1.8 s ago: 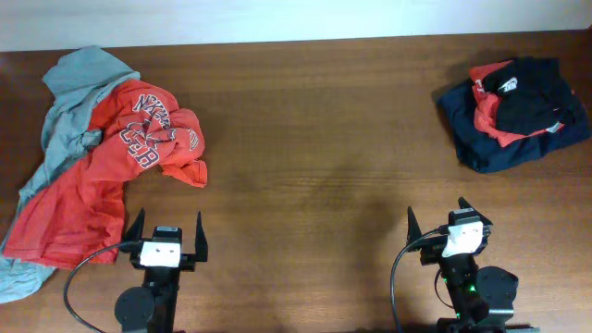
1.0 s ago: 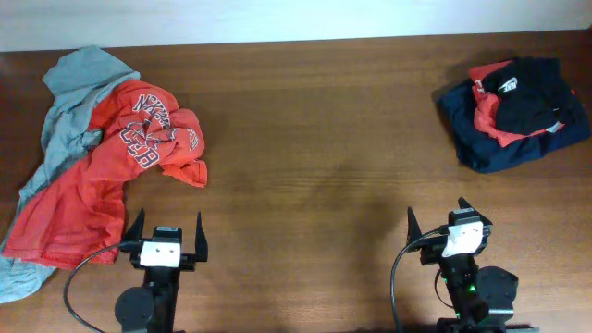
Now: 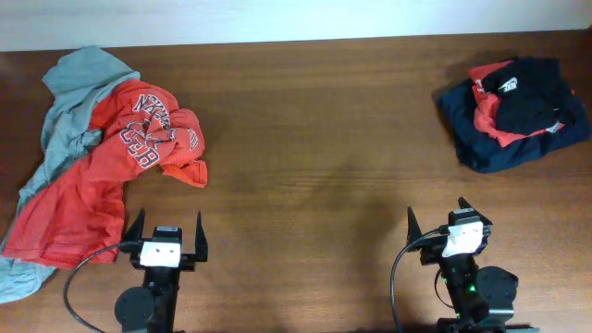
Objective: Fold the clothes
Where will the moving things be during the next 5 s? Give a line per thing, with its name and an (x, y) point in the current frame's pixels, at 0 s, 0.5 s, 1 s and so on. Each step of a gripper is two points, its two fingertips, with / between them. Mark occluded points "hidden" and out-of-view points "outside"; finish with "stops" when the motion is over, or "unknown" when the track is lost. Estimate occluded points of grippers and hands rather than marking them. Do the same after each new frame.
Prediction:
robot's left gripper: (145, 211)/(197, 214) (145, 211)/(197, 214) (145, 211)/(197, 214) (145, 211)/(197, 214) (145, 211)/(197, 214) (145, 211)/(197, 214) (145, 211)/(197, 214) (139, 203)/(194, 208) (132, 149)/(189, 162) (171, 106)/(214, 130) (190, 107)/(228, 136)
robot's right gripper: (411, 209)/(459, 200) (411, 209)/(459, 200) (411, 209)/(459, 200) (411, 209)/(459, 200) (411, 209)/(459, 200) (411, 209)/(459, 200) (411, 209)/(459, 200) (410, 205)/(459, 194) (406, 184)/(450, 176) (391, 118)/(428, 116) (372, 123)/(401, 121)

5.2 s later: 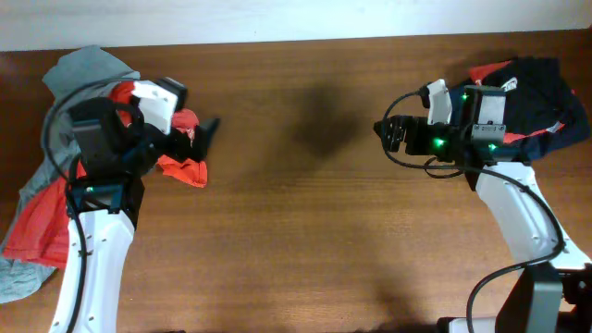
red T-shirt with lettering: (109, 174) (109, 174) (109, 174) (109, 174) (142, 137) (189, 107) (208, 104) (211, 102) (213, 105) (218, 113) (222, 124)
robot's left gripper: (169, 95)/(213, 116) (147, 112)/(191, 114) (162, 127)/(185, 127) (179, 134)/(181, 134) (171, 74)/(171, 74) outside outside outside (218, 5)/(218, 5) (223, 21)/(224, 21) (205, 44)/(209, 45)
robot's right gripper: (377, 127)/(409, 129) (402, 106)/(443, 112) (402, 117)/(442, 123) (397, 123)/(437, 130) (394, 122)/(432, 129) (381, 115)/(416, 120) (326, 113)/(358, 103) (276, 115)/(307, 89) (267, 124)/(292, 96) (266, 113)/(267, 113) (290, 104)/(290, 103)

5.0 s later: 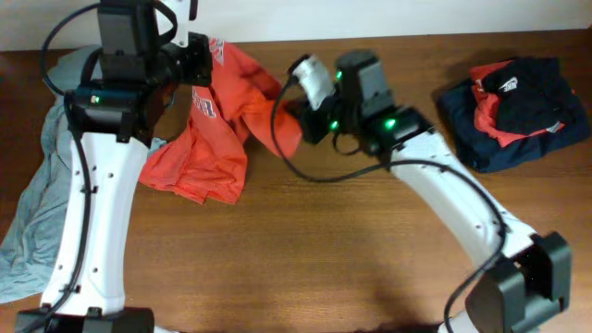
red T-shirt with lettering: (222, 124) (272, 141) (302, 135) (310, 131) (315, 130) (318, 130) (318, 130) (318, 129) (318, 127) (314, 115) (311, 95)
robot's left gripper: (205, 44)/(209, 45) (213, 78)/(218, 79) (236, 133)/(250, 138) (260, 164)/(278, 179) (259, 178)/(278, 198) (264, 176)/(280, 201) (284, 191)/(295, 217) (283, 194)/(289, 205) (283, 193)/(283, 193) (228, 82)/(228, 82) (177, 37)/(177, 37)
robot's right gripper: (290, 104)/(290, 103) (368, 77)/(368, 77) (395, 60)/(395, 60) (403, 57)/(403, 57) (411, 56)/(411, 56) (412, 55)/(412, 55) (412, 56)/(412, 56) (412, 57)/(412, 57) (412, 58)/(412, 58) (417, 54)/(418, 54) (467, 50)/(468, 51)

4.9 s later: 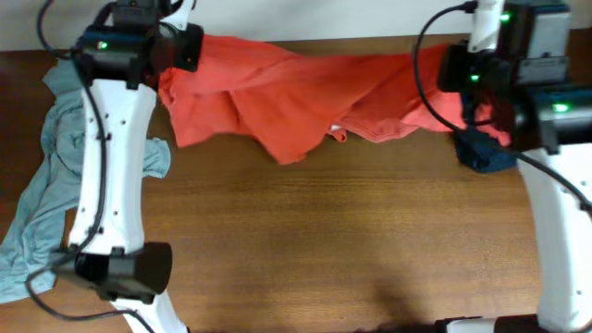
red T-shirt with lettering: (310, 94) (314, 96) (326, 141) (346, 151) (338, 171) (322, 179) (318, 144) (310, 133) stops
robot's left gripper: (183, 39)/(183, 39) (141, 28)/(141, 28) (145, 54)/(145, 54) (165, 59)/(165, 59) (129, 106)/(129, 106) (152, 70)/(152, 70) (173, 46)/(173, 46) (198, 66)/(198, 66) (178, 57)/(219, 62) (173, 76)/(219, 82) (169, 119)/(208, 114)
robot's right gripper: (454, 51)/(454, 51) (525, 63)/(525, 63) (555, 100)/(556, 100) (552, 97)/(553, 97) (586, 143)/(587, 143) (529, 87)/(530, 87) (440, 51)/(441, 51) (409, 51)/(409, 51) (388, 41)/(429, 40) (392, 56)/(437, 59) (361, 87)/(405, 86)

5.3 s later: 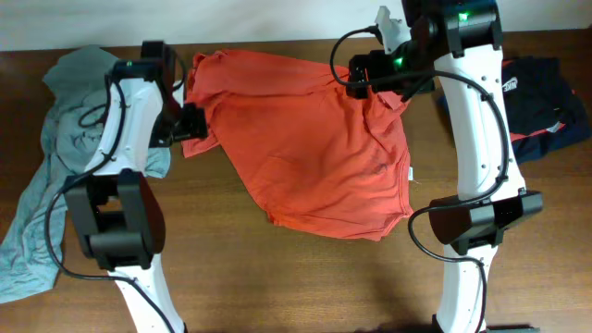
red T-shirt with lettering: (310, 135) (310, 135) (310, 135) (310, 135) (302, 141) (282, 155) stops
robot's left gripper: (168, 144)/(201, 137) (179, 159)/(203, 152) (180, 151)/(194, 148) (189, 145)/(189, 145) (165, 106)/(165, 106) (127, 66)/(127, 66) (136, 71)/(136, 71) (135, 69)/(135, 69) (140, 70)/(140, 70) stops
robot's right gripper: (348, 91)/(392, 89) (343, 94)/(382, 91) (340, 95)/(379, 91) (341, 95)/(378, 91) (335, 98)/(372, 93) (317, 108)/(354, 102) (337, 108)/(380, 105) (354, 201)/(396, 204) (349, 243)/(380, 249) (369, 235)/(392, 243) (370, 226)/(385, 232)

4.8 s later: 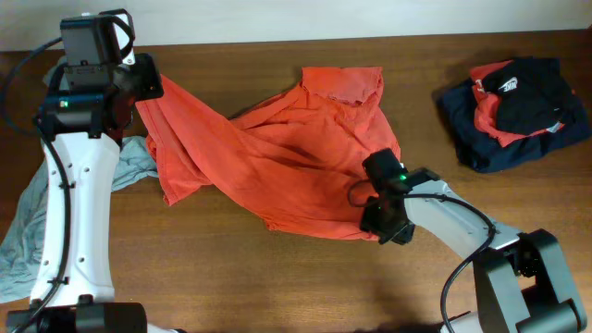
red T-shirt with lettering: (285, 156) (285, 156) (280, 148) (303, 124) (301, 65) (307, 86) (313, 108) (319, 130) (319, 137) (318, 143) (316, 150)
robot's left gripper: (141, 69)/(141, 69) (141, 69)/(141, 69) (138, 69)/(138, 69) (106, 42)/(106, 42) outside outside (117, 49)/(117, 49) (140, 119)/(140, 119) (145, 145)/(145, 145) (146, 163)/(146, 163) (152, 179)/(152, 179)
robot's right gripper: (369, 227)/(388, 234) (374, 229)/(375, 229) (408, 162)/(408, 162) (482, 63)/(482, 63) outside outside (456, 58)/(457, 58) (441, 124)/(441, 124) (441, 151)/(442, 151) (435, 173)/(435, 173) (438, 186)/(438, 186)

